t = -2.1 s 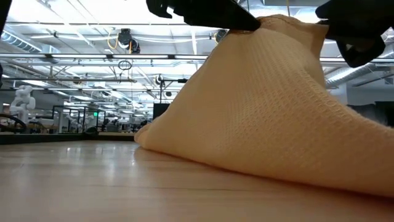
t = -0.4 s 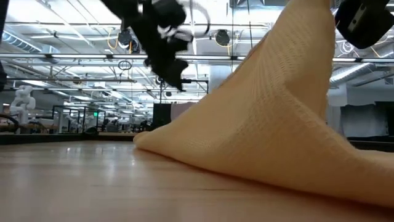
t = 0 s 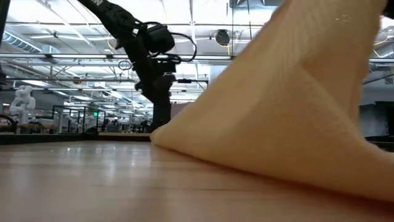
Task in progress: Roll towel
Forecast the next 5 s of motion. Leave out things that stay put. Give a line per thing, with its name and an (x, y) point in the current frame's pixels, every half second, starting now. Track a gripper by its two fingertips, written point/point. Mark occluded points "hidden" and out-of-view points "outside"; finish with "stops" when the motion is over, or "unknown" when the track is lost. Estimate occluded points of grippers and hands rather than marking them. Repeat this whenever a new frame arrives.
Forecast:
yellow waffle towel: (295, 111) (314, 117) (326, 133) (325, 128) (320, 121) (321, 125) (325, 134) (326, 137) (329, 143) (332, 146) (312, 158)
robot's left gripper: (163, 108)/(170, 108) (189, 99)/(191, 91) (230, 36)/(231, 21) outside outside (269, 9)/outside (237, 71)/(242, 80) (200, 97)/(194, 106) (199, 126)/(197, 128) (174, 141)/(174, 142) (144, 145)/(144, 145)

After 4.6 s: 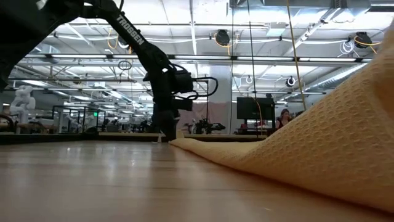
yellow waffle towel: (332, 147) (307, 161) (292, 163) (289, 163) (289, 163) (289, 163) (294, 157) (291, 140) (272, 121) (275, 126) (265, 126)
robot's left gripper: (172, 143)/(171, 143) (141, 140)/(141, 140) (150, 114)/(149, 114) (137, 132)/(136, 133) (144, 122)/(142, 124) (144, 133)/(141, 135) (148, 122)/(147, 122) (145, 76)/(145, 76) (135, 67)/(135, 67) (140, 79)/(143, 80) (155, 58)/(154, 49)

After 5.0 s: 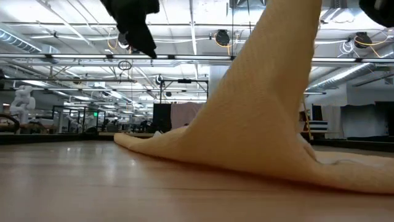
yellow waffle towel: (265, 126) (264, 124) (262, 122) (262, 120) (262, 120) (264, 119) (269, 115) (271, 112) (275, 110) (283, 109) (291, 108)
robot's left gripper: (155, 58)/(154, 49) outside (251, 12)/outside outside outside outside outside outside outside outside outside
robot's right gripper: outside outside outside outside outside outside outside outside (375, 142)/(337, 146) (392, 149)/(388, 149) outside

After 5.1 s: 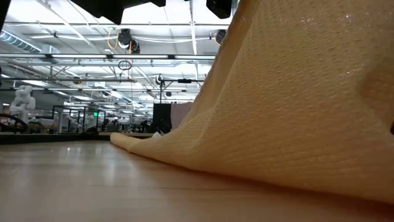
yellow waffle towel: (292, 108) (292, 108) (294, 107) (300, 105) (300, 106) (299, 108) (306, 117) (314, 126) (315, 129) (313, 127) (312, 126)
robot's left gripper: outside outside outside outside outside outside outside outside outside outside (368, 13)/(369, 13)
robot's right gripper: outside outside/(343, 159) outside outside outside outside outside outside outside outside outside

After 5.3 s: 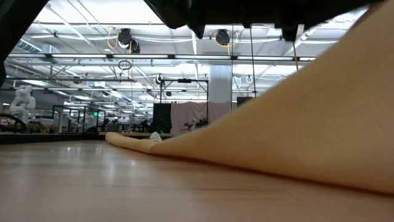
yellow waffle towel: (314, 126) (311, 126) (309, 133) (308, 139) (308, 139) (308, 139) (300, 142) (294, 145) stops
robot's left gripper: outside outside outside outside outside outside outside (281, 121)/(291, 127) (221, 111)/(217, 120) (185, 111)/(186, 112) (148, 135)/(149, 136)

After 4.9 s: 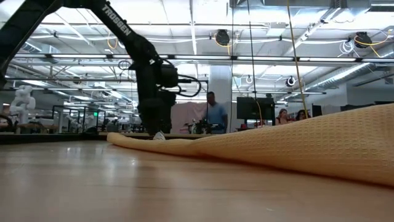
yellow waffle towel: (292, 146) (292, 146) (292, 146) (280, 146) (261, 140) (256, 140) (262, 141) (269, 143) (281, 138) (279, 142) (280, 148)
robot's left gripper: (150, 134)/(152, 134) (146, 141)/(145, 141) (143, 141)/(143, 141) (139, 115)/(139, 115) (125, 88)/(125, 88) (171, 62)/(171, 62) (197, 73)/(197, 73) (203, 104)/(203, 104) (210, 97)/(211, 97) (207, 115)/(207, 115) (196, 113)/(199, 116)

